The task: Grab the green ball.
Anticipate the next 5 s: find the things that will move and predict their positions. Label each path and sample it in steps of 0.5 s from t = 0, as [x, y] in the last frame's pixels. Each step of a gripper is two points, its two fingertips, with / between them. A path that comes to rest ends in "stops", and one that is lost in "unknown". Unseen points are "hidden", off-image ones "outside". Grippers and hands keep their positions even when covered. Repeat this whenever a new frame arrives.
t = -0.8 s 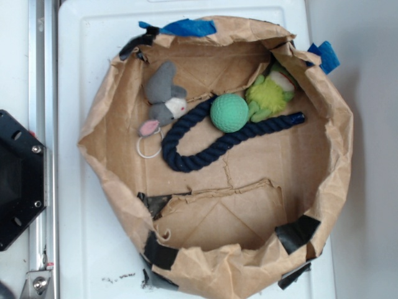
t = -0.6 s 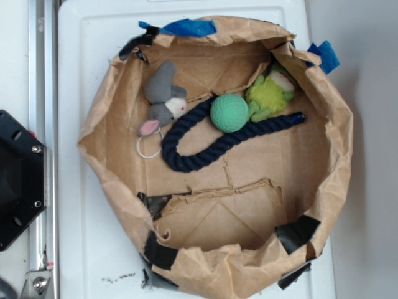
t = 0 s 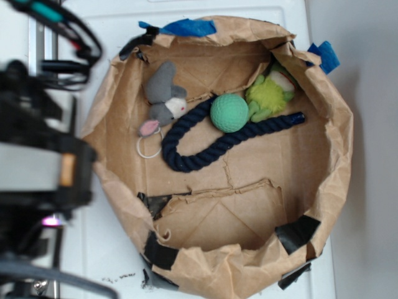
robot's right gripper: [72, 136]/[58, 231] [187, 134]/[155, 204] [244, 115]/[207, 176] [248, 113]/[210, 172] [253, 112]/[214, 168] [255, 98]/[217, 150] [257, 79]/[223, 131] [263, 91]/[231, 137] [259, 83]/[227, 128] [241, 92]/[209, 134] [224, 101]/[190, 141]

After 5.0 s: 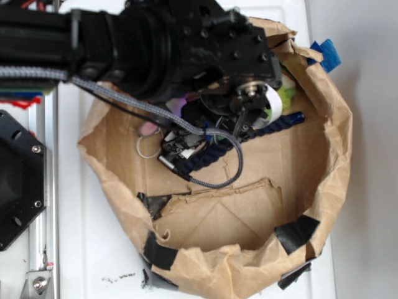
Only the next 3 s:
robot's right gripper: [224, 101]/[190, 141] [228, 100]/[194, 141] [239, 105]/[209, 147] [239, 107]/[216, 141] [236, 111]/[218, 137] [219, 107]/[207, 141] [202, 92]/[207, 136]

